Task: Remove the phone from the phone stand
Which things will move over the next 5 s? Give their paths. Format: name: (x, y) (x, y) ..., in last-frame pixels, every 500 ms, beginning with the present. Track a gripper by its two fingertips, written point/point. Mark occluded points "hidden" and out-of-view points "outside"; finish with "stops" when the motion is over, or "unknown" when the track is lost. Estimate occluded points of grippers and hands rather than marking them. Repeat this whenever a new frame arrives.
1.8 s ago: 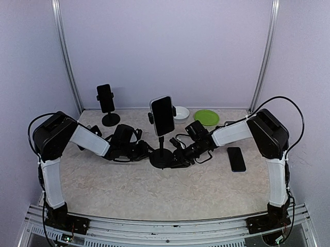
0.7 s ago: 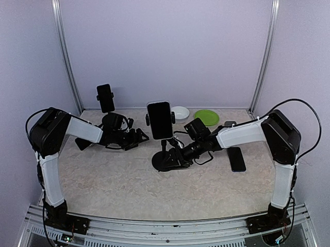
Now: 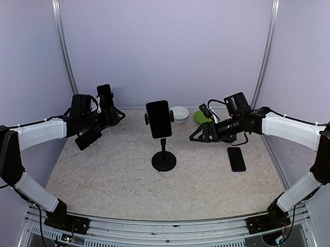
robot's left gripper: (111, 123)/(125, 116) (114, 118)/(131, 111) (114, 120)/(131, 113) (114, 118)/(131, 111) (112, 116)/(130, 109) (135, 136)/(156, 136) (148, 131)/(172, 131) (150, 127)/(169, 127) (151, 129)/(165, 130) (147, 129)/(167, 130) (145, 132)/(168, 133)
robot's right gripper: (190, 139)/(199, 139) (189, 105)/(192, 97) (176, 117)/(177, 108) (168, 123)/(168, 116) (166, 119)/(167, 116) (166, 117)/(167, 116) (166, 116)/(167, 115) (167, 116)/(168, 115) (169, 123)/(170, 122) (171, 128)/(173, 127) (172, 121)/(173, 118)

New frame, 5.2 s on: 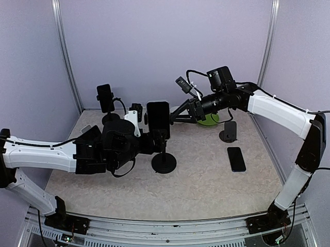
phone in clear case: (158, 120) (158, 121) (158, 120) (157, 119) (156, 118) (155, 119) (153, 121) (152, 122) (158, 122) (172, 121) (158, 105)
robot's left gripper: (143, 131)/(166, 132) (139, 130)/(162, 129) (133, 131)/(156, 128) (133, 132)/(156, 131) (144, 132)/(169, 133) (145, 129)/(168, 131) (144, 130)/(164, 133) (143, 131)/(161, 134) (149, 132)/(165, 137) (164, 133)/(180, 142) (154, 119)/(171, 126)
robot's right gripper: (172, 119)/(173, 116) (171, 121)/(171, 117) (168, 120)/(169, 117) (165, 118)/(166, 116) (164, 119)/(165, 118) (165, 120)/(166, 119) (164, 122)/(165, 120) (164, 123)/(165, 121) (167, 122)/(168, 120) (170, 120)/(171, 118) (172, 115)/(174, 114)

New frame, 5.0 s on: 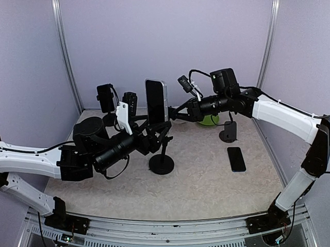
phone in clear case: (157, 104) (150, 105) (150, 111) (154, 117) (164, 124) (184, 135) (203, 148) (208, 160) (208, 163) stops
tall black clamp phone stand: (162, 142) (181, 130) (203, 122) (203, 118) stops
robot's left gripper: (152, 117)/(169, 124) (145, 118)/(163, 123) (144, 123)/(162, 129) (147, 128)/(164, 133) (155, 139)/(172, 144) (175, 148)/(192, 152) (194, 162)/(211, 163) (199, 172)/(215, 170) (200, 171)/(216, 169) (200, 170)/(216, 168) (198, 162)/(218, 159)
robot's right gripper: (173, 115)/(175, 113) (191, 104)/(194, 103) (205, 98)/(208, 97) (204, 94)/(207, 93) (204, 93)/(208, 92) (200, 88)/(211, 84) (200, 83)/(215, 80) (204, 79)/(218, 76) stops

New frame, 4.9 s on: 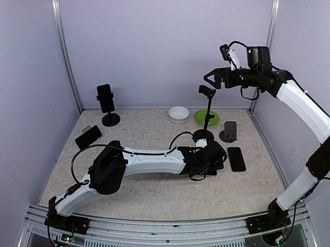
black phone: (88, 137) hidden (88, 137) (88, 137) (88, 137) (88, 137) (88, 138) (91, 138) (103, 139) (127, 143) (149, 150)
white folding phone stand: (89, 135) hidden (89, 135) (89, 135) (89, 135) (89, 135) (89, 136) (91, 136) (104, 137) (128, 141) (149, 147)
robot's left gripper: (198, 163)/(218, 160) (185, 136)/(206, 131) (133, 117)/(155, 111) (75, 118)/(90, 108) (73, 124)/(86, 116) (80, 130)/(95, 120) (78, 134)/(91, 125) (81, 133)/(91, 127) (98, 136)/(109, 130) (125, 135)/(136, 128) (142, 143)/(153, 137)
robot's right gripper: (205, 78)/(220, 75) (205, 73)/(220, 70) (206, 74)/(221, 71) (203, 78)/(217, 75) (202, 77)/(215, 74) (202, 78)/(215, 75) (202, 79)/(215, 77) (201, 80)/(215, 78) (202, 84)/(215, 82) (204, 85)/(218, 83) (207, 87)/(221, 85)

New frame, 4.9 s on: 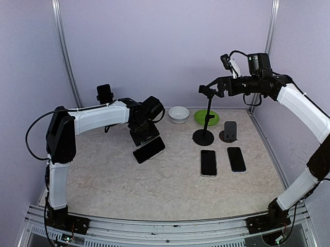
black phone: (149, 150) (151, 148) (151, 148) (151, 148) (151, 148) (150, 147) (137, 120) (120, 113) (110, 110) stops
robot's left gripper: (141, 143)/(153, 137) (139, 137)/(157, 129) (128, 118)/(143, 115) (135, 136)/(146, 140) (141, 148)/(147, 152) (144, 149)/(145, 150) (133, 123)/(134, 123) (114, 120)/(114, 119) (107, 118)/(108, 117) (103, 119)/(104, 118) (106, 117)/(107, 116)
robot's right gripper: (207, 88)/(220, 85) (208, 87)/(221, 85) (210, 84)/(223, 81) (210, 81)/(221, 78) (210, 82)/(220, 79) (211, 82)/(221, 79) (213, 77)/(223, 76) (174, 100)/(186, 95) (154, 131)/(169, 125) (142, 134)/(157, 129) (144, 149)/(158, 142)

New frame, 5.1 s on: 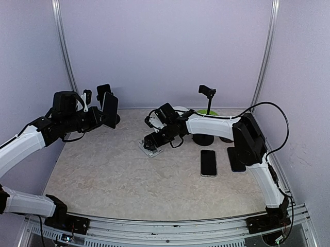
black phone: (109, 110) (109, 109) (112, 110) (116, 112) (121, 120) (138, 142) (154, 161) (171, 169) (176, 168) stops
white folding phone stand: (151, 146) (154, 141) (164, 134) (169, 131) (171, 134) stops
robot's left gripper: (107, 117)/(107, 116) (104, 116)/(105, 115) (109, 116)/(109, 116) (113, 119)/(114, 119) (117, 124)/(117, 123) (134, 149)/(135, 149) (150, 168)/(151, 167) (173, 176)/(174, 176) (174, 174)/(176, 173) (166, 174)/(175, 168) (149, 160)/(167, 151)
robot's right gripper: (145, 148)/(158, 141) (147, 140)/(158, 136) (157, 127)/(169, 125) (163, 127)/(175, 126) (163, 130)/(178, 130) (161, 121)/(180, 120) (164, 106)/(185, 103) (169, 107)/(190, 104) stops

